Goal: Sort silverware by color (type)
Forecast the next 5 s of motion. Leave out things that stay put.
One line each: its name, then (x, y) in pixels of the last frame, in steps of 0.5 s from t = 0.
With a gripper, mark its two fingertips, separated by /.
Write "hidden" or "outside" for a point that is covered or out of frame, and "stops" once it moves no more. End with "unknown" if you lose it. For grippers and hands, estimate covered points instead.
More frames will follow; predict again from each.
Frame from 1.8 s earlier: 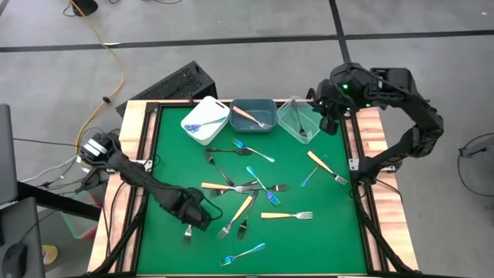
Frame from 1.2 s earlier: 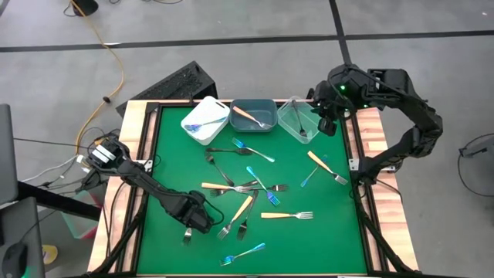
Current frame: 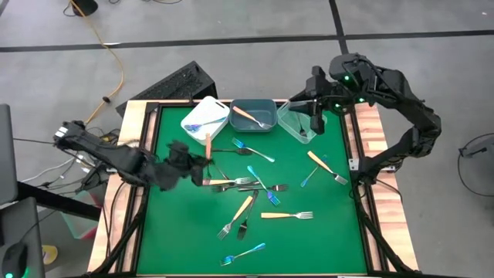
wooden-handled fork: (208, 158) (200, 124) (218, 126) (232, 125) (237, 119) (239, 117) (239, 114) (241, 106) (248, 95) (252, 100) (252, 108)
robot's left gripper: (209, 158)/(209, 159) (201, 126)/(201, 126) (216, 127)/(216, 128) (236, 123)/(236, 124) (240, 120)/(240, 121) (240, 120)/(240, 121) (240, 119)/(240, 120) (238, 116)/(240, 124) (227, 117)/(233, 124) (224, 119)/(229, 126) (214, 112)/(220, 119)
robot's right gripper: (288, 110)/(289, 101) (254, 108)/(255, 99) (247, 116)/(247, 109) (244, 121)/(245, 109) (234, 126)/(233, 113) (232, 122)/(232, 115) (232, 117)/(232, 114) (234, 110)/(234, 107) (239, 98)/(239, 95) (246, 97)/(247, 95) (247, 110)/(248, 107)

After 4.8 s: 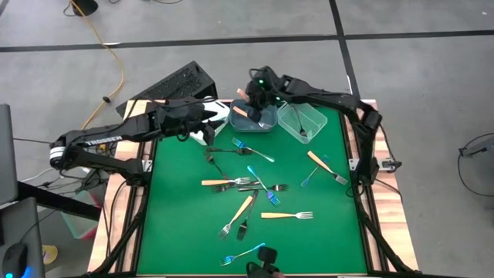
wooden-handled fork: (252, 106) (252, 110) (252, 114) stops
robot's right gripper: (246, 105)/(247, 103) (250, 116)/(250, 113) (251, 112)/(251, 110) (250, 117)/(251, 114) (248, 120)/(250, 111) (243, 115)/(244, 109) (243, 110)/(243, 110) (244, 118)/(244, 118) (246, 115)/(246, 115) (246, 121)/(246, 121) (272, 105)/(273, 104)

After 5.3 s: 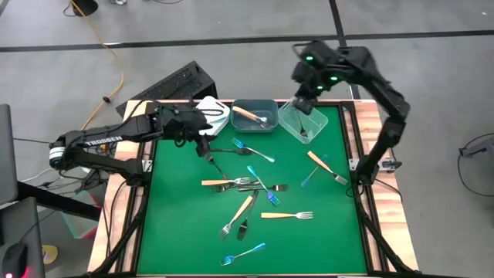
black fork: (229, 151) (229, 151) (229, 151) (229, 151) (229, 153) (235, 156) (237, 136) (227, 107) (221, 101) (220, 111) (229, 117)
robot's left gripper: (213, 129)/(217, 137) (222, 143)/(224, 152) (229, 147)/(231, 156) (232, 148)/(234, 156) (232, 154)/(232, 155) (240, 156)/(240, 156) (250, 140)/(250, 140) (235, 105)/(235, 105) (224, 100)/(224, 100) (220, 107)/(220, 107) (229, 113)/(229, 113)
robot's right gripper: (296, 98)/(296, 98) (311, 101)/(312, 100) (310, 107)/(310, 106) (309, 107)/(310, 106) (309, 107)/(310, 106) (309, 107)/(310, 106) (310, 107)/(310, 106) (314, 103)/(314, 102) (272, 126)/(272, 121) (247, 126)/(246, 121) (232, 138)/(230, 127)

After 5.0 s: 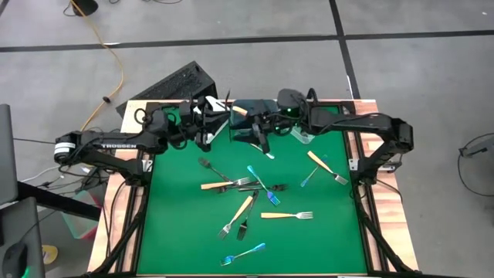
black fork: (229, 117) (231, 119) (235, 120) (236, 118) (240, 108) (260, 103) (282, 97) (293, 97) (296, 99) (299, 105) (299, 106)
robot's left gripper: (229, 113)/(229, 113) (232, 115)/(232, 115) (236, 117)/(236, 117) (237, 116)/(237, 116) (238, 115)/(238, 120) (242, 120)/(242, 126) (243, 127)/(245, 131) (242, 126)/(244, 130) stops
robot's right gripper: (232, 138)/(230, 127) (231, 129)/(230, 119) (231, 128)/(231, 121) (231, 125)/(231, 124) (236, 115)/(236, 115) (260, 93)/(260, 92) (280, 98)/(281, 98) (293, 106)/(293, 105) (298, 102)/(298, 102) (296, 111)/(297, 110) (294, 111)/(294, 110)

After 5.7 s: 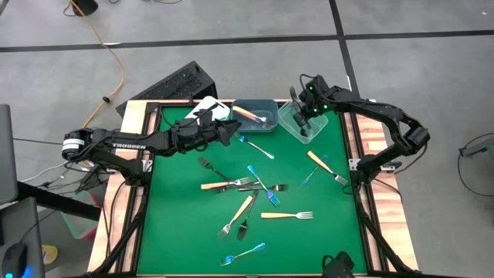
robot's left gripper: (237, 121)/(240, 123) (237, 121)/(241, 123) (237, 122)/(241, 124) (237, 122)/(241, 125) (237, 122)/(241, 124) (237, 123)/(241, 125) (237, 123)/(240, 126) (237, 124)/(240, 126) (237, 123)/(241, 125) (237, 116)/(238, 118) (224, 104)/(225, 108)
robot's right gripper: (299, 114)/(299, 114) (297, 112)/(298, 112) (300, 113)/(301, 112) (300, 118)/(301, 118) (303, 118)/(303, 118) (303, 119)/(304, 118) (302, 119)/(304, 118) (300, 112)/(302, 111) (287, 102)/(289, 101) (280, 76)/(281, 75) (304, 64)/(305, 62)

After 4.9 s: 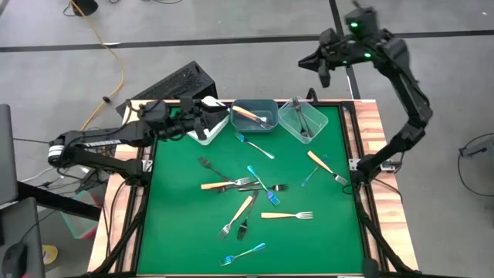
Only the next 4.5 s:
robot's left gripper: (226, 107)/(228, 111) (222, 119)/(223, 126) (218, 153)/(218, 160) (203, 183)/(200, 192) (196, 195)/(193, 205) (194, 205)/(193, 213) (201, 210)/(201, 217) (198, 213)/(197, 221) (196, 214)/(194, 222) (198, 210)/(197, 218)
robot's right gripper: (298, 65)/(299, 63) (316, 87)/(316, 84) (316, 128)/(315, 126) (291, 175)/(291, 172) (283, 202)/(284, 200) (284, 211)/(284, 209) (281, 189)/(283, 184) (263, 187)/(266, 180) (264, 185)/(267, 179) (266, 183)/(267, 181)

